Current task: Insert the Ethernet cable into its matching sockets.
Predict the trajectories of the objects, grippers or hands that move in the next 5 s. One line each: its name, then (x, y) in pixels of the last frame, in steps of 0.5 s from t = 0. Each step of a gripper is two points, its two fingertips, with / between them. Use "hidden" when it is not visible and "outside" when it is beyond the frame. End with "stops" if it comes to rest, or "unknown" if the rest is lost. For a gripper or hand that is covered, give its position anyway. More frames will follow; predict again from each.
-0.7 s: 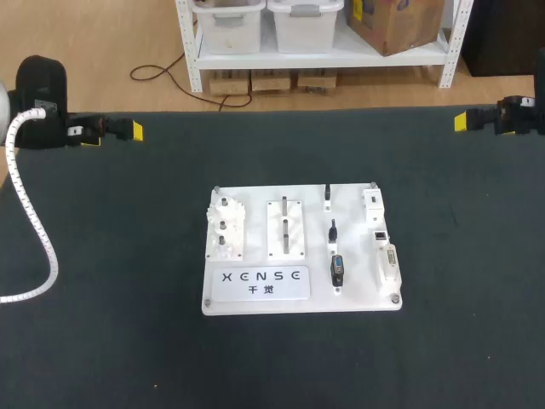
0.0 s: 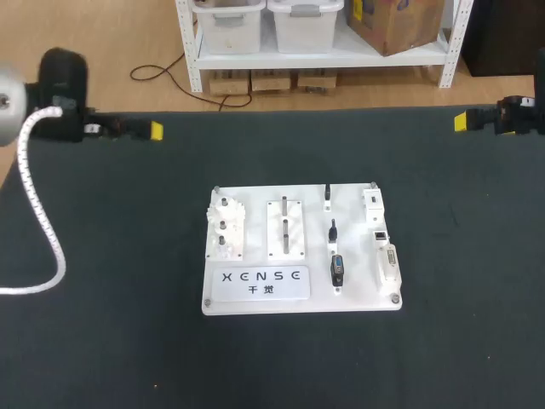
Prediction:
black Ethernet cable plug: (333, 232) (333, 232) (333, 232) (333, 232) (333, 232) (333, 232) (333, 232) (333, 232) (333, 232) (333, 231) (346, 225)
robot's left gripper: (121, 132)/(159, 134) (185, 135)/(211, 158) (224, 173)/(225, 214) (233, 193)/(236, 235) (234, 197)/(238, 239) stops
robot's right gripper: (458, 126)/(495, 129) (458, 126)/(495, 129) (458, 126)/(495, 129) (458, 126)/(495, 129) (456, 128)/(493, 130) (381, 147)/(423, 148) (331, 196)/(381, 196) (317, 229)/(369, 223) (319, 233)/(361, 226) (331, 230)/(338, 229) (334, 220)/(340, 219)

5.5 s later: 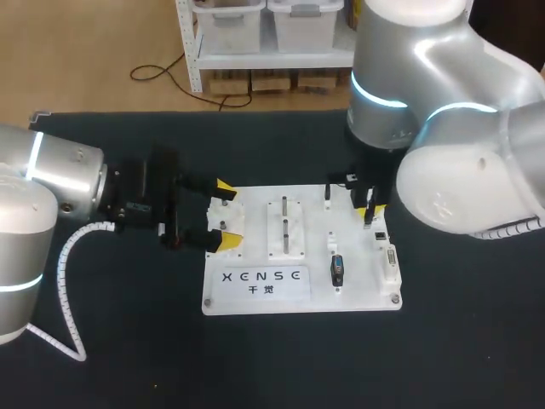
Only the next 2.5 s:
black Ethernet cable plug: (369, 215) (379, 218) (382, 222) stops
robot's right gripper: (365, 213)/(372, 212) (377, 218)/(383, 217) (379, 220)/(386, 219) stops

